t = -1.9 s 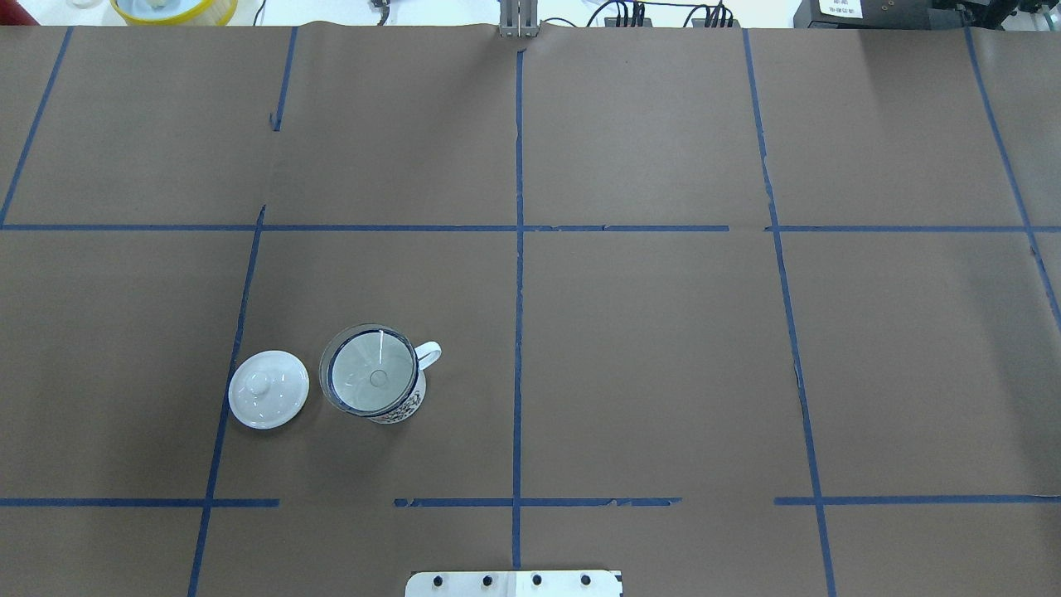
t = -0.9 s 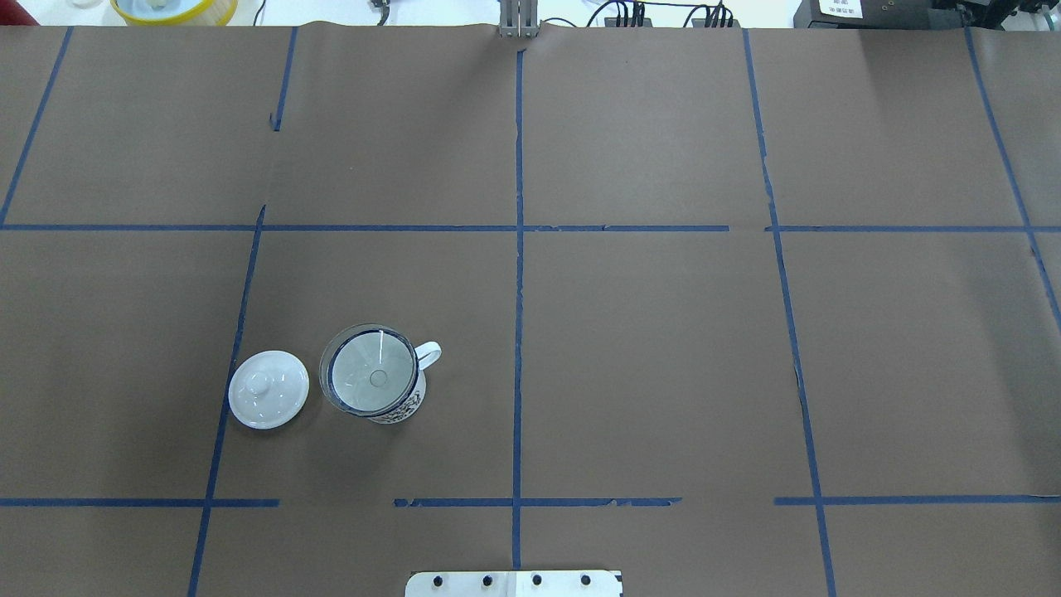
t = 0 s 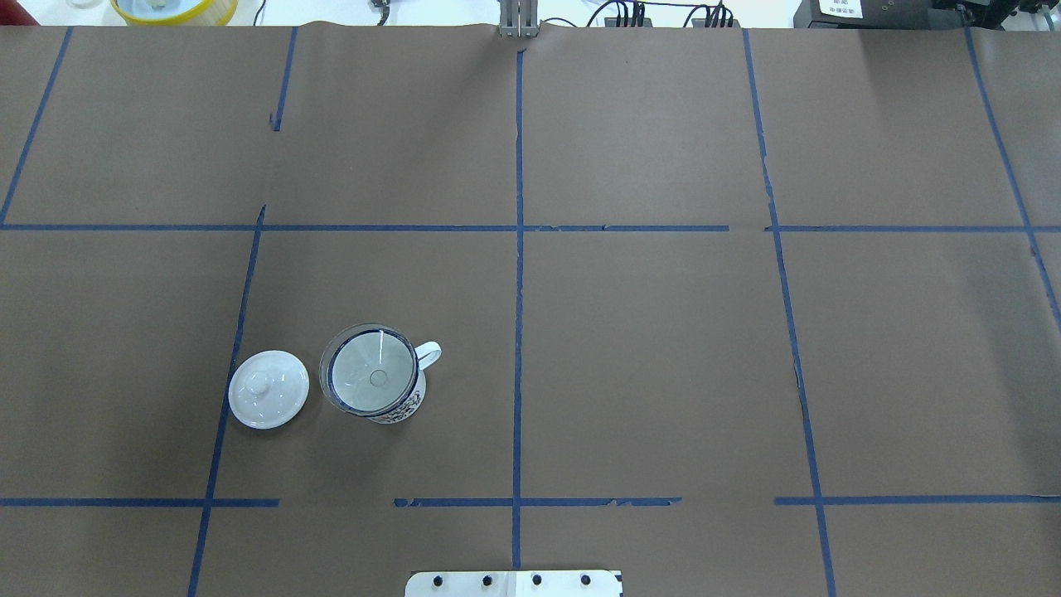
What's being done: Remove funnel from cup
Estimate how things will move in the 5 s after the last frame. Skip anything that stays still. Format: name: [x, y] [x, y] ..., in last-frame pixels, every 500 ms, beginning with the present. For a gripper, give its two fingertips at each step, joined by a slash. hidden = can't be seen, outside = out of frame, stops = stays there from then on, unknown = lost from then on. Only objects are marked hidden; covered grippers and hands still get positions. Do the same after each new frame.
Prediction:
clear glass funnel: [371, 371] [371, 371] [371, 371] [371, 371] [371, 371] [371, 371] [371, 371] [372, 366] [373, 358] [365, 332] [334, 261]
robot's left gripper: outside outside [82, 201]/[155, 174] [261, 272]/[335, 243] [343, 335]/[412, 308] [372, 357]/[432, 335] [389, 354]/[420, 342] [410, 347]/[413, 346] [419, 343]/[421, 342] [409, 300]/[412, 299] [378, 229]/[380, 228]

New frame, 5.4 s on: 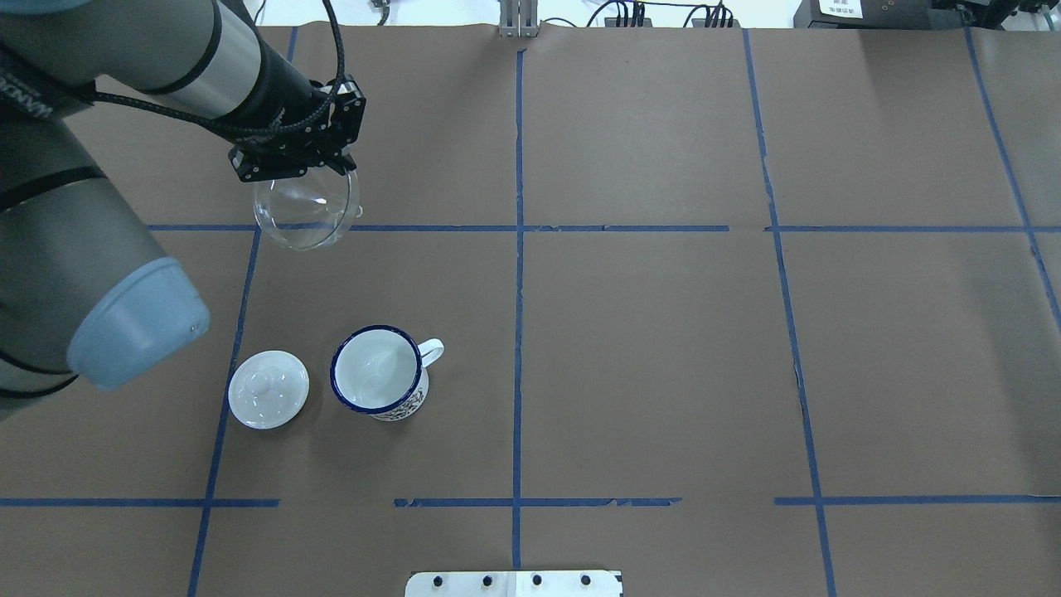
clear glass funnel: [307, 206] [316, 121] [319, 98] [321, 109] [330, 131] [336, 142] stops
robot's left gripper: [347, 165]/[349, 164] [343, 81]/[344, 79] [327, 55]/[328, 53] [329, 74]/[330, 72] [339, 99]/[339, 98] [340, 110]/[341, 108] [337, 123]/[346, 109] [327, 146]/[351, 110] [272, 197]/[304, 163] [250, 286]/[292, 258] [237, 372]/[285, 345]

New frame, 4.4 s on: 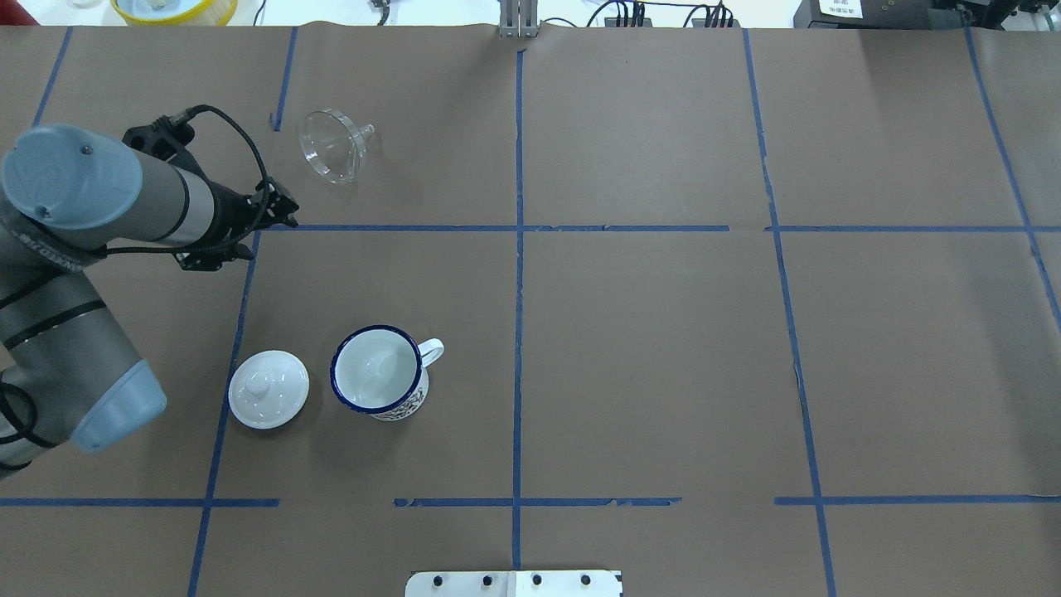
white round lid: [269, 390] [269, 390] [269, 390] [269, 390] [270, 388] [271, 387] [287, 371] [321, 339] [358, 359] [374, 371] [376, 376]
robot's left gripper: [251, 255]/[291, 225] [240, 356]/[286, 329] [232, 393]/[283, 366] [230, 394]/[280, 368] [234, 395]/[279, 373] [248, 392]/[272, 379] [247, 371]/[271, 357] [298, 341]/[324, 325] [344, 360]/[369, 344] [356, 369]/[381, 354] [358, 374]/[382, 359]

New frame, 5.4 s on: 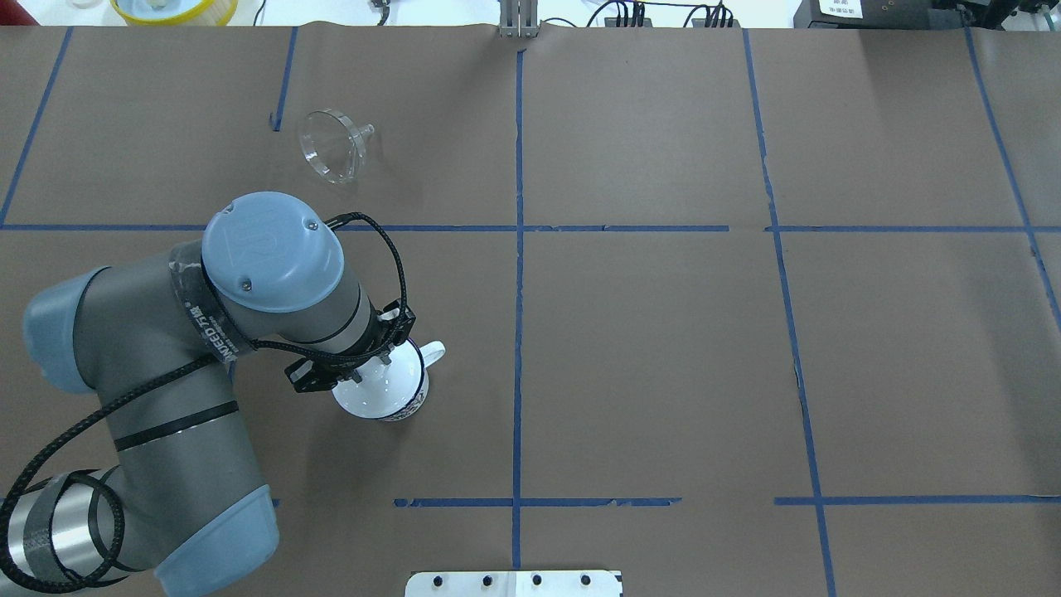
robot's left gripper: [358, 374]/[382, 359] [352, 377]/[387, 355] [318, 348]/[384, 310] [214, 226]/[290, 202] outside/[81, 138] outside outside outside outside outside outside

